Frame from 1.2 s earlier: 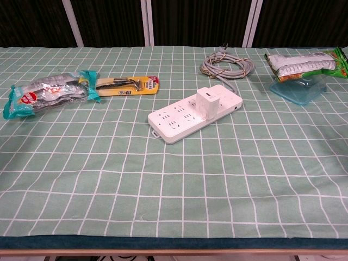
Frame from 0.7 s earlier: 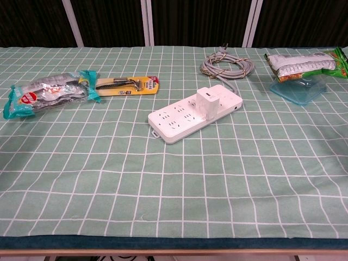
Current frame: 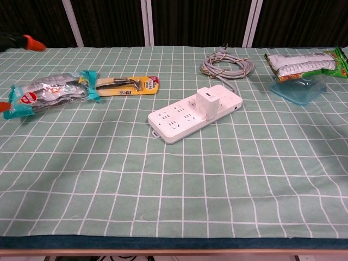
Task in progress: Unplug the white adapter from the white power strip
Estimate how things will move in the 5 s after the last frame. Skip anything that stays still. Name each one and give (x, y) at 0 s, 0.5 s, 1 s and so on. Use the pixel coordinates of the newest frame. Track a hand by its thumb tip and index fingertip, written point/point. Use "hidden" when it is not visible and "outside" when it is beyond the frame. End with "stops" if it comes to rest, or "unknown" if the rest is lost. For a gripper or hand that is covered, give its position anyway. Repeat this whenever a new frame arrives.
white adapter: (207, 103) (207, 103) (207, 103) (208, 103) (211, 102) (213, 102) (215, 102) stops
white power strip: (195, 114) (195, 114) (195, 114) (197, 114) (199, 113) (201, 113) (203, 113) (205, 113) stops
left robot hand: (10, 105)/(45, 48) (127, 134)/(160, 102) (151, 146)/(180, 122) (153, 150)/(179, 128) (155, 151)/(182, 128) (158, 152)/(184, 128) (160, 152)/(187, 128) (162, 153)/(188, 128) stops
right robot hand: outside outside outside (332, 92)/(304, 19) (294, 96)/(262, 34) (254, 113)/(222, 73) (233, 115)/(204, 80) (224, 117)/(199, 86) (221, 121)/(199, 92) (219, 122)/(202, 96) (218, 121)/(205, 100)

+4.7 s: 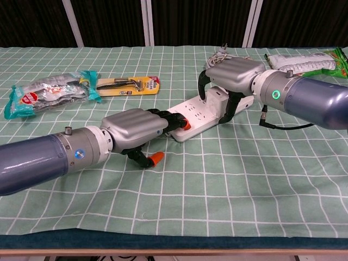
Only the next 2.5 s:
white adapter: (218, 102) (218, 102) (217, 96) (226, 70) (250, 62) (276, 109)
left robot hand: (164, 153)/(190, 128) (164, 154)/(190, 129) (164, 155)/(190, 129) (162, 151)/(188, 125) (141, 120)/(164, 86) (85, 78)/(105, 32)
right robot hand: (219, 122)/(203, 99) (218, 120)/(206, 100) (220, 114)/(207, 91) (228, 91)/(214, 67) (255, 75)/(238, 44) (302, 88)/(275, 47)

